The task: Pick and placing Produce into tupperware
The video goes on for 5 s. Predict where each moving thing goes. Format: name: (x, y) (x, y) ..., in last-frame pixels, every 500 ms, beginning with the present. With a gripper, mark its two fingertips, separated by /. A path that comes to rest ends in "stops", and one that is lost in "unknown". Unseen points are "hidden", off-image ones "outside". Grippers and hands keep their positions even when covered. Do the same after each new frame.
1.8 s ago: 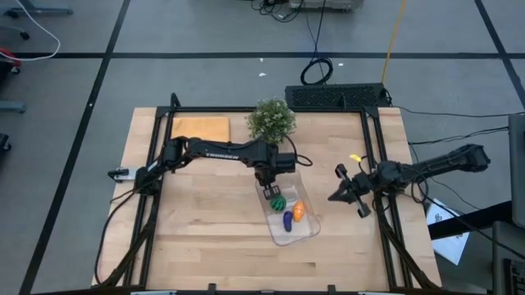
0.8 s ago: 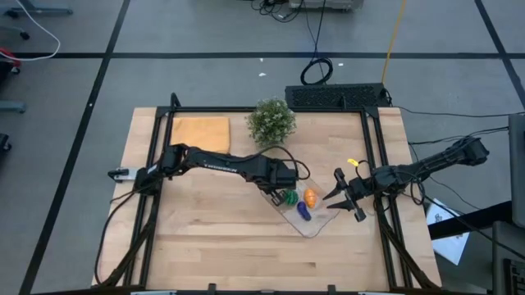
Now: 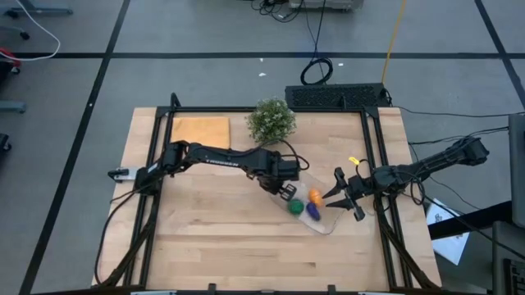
clear plastic container: (307, 202) (308, 202) (309, 197) (305, 193) (302, 196) (296, 200) (291, 199) (293, 200) (292, 197) (284, 197) (278, 198)
green toy watermelon: (295, 206) (304, 195) (303, 200) (297, 204) (284, 195) (291, 198) (300, 202) (303, 204) (303, 205) (287, 200) (275, 196)
orange toy carrot: (316, 197) (317, 194) (316, 190) (314, 185) (305, 188) (305, 195) (310, 197) (313, 198) (313, 195) (305, 195) (300, 197)
purple toy eggplant: (313, 212) (317, 211) (320, 205) (319, 198) (311, 203) (308, 211) (306, 214) (310, 215) (311, 214) (304, 215) (299, 216)
robot's left gripper: (275, 189)/(275, 189) (277, 196)/(277, 196) (278, 201)/(278, 201) (279, 200)/(279, 200) (268, 199)/(268, 199) (260, 203)/(260, 203) (254, 203)/(254, 203) (258, 200)/(258, 200) (255, 199)/(255, 199) (246, 202)/(246, 202) (243, 206)/(243, 206)
robot's right gripper: (326, 205)/(323, 198) (326, 205)/(323, 198) (331, 212)/(327, 205) (331, 213)/(327, 206) (332, 213)/(327, 206) (331, 213)/(327, 206) (333, 215)/(328, 209) (332, 215)/(328, 209) (332, 215)/(328, 209) (330, 211)/(326, 205) (330, 210)/(326, 204)

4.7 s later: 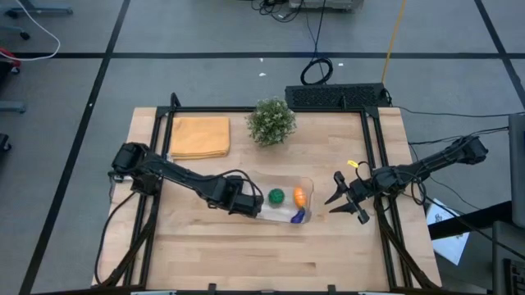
robot's left gripper: (243, 203)/(243, 203) (243, 205)/(243, 205) (246, 207)/(246, 207) (246, 208)/(246, 208) (244, 208)/(246, 208) (244, 207)/(251, 207) (236, 198)/(247, 203) (241, 189)/(242, 189) (229, 185)/(229, 185) (209, 173)/(209, 173) (206, 171)/(206, 171)
robot's right gripper: (329, 211)/(326, 204) (329, 211)/(325, 204) (329, 211)/(325, 204) (329, 211)/(325, 204) (329, 211)/(325, 205) (329, 211)/(325, 205) (329, 211)/(325, 204) (330, 206)/(329, 205) (328, 193)/(328, 193) (328, 191)/(328, 191) (325, 185)/(325, 185)

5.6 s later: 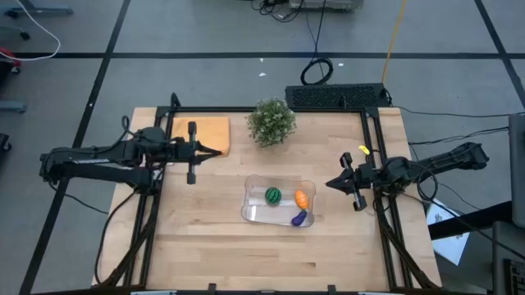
robot's left gripper: (222, 153)/(222, 153) (209, 157)/(209, 157) (211, 164)/(211, 164) (211, 164)/(211, 164) (212, 165)/(212, 165) (212, 162)/(212, 162) (211, 157)/(211, 158) stops
robot's right gripper: (327, 183)/(327, 183) (325, 178)/(325, 178) (327, 177)/(327, 177) (327, 170)/(327, 170) stops

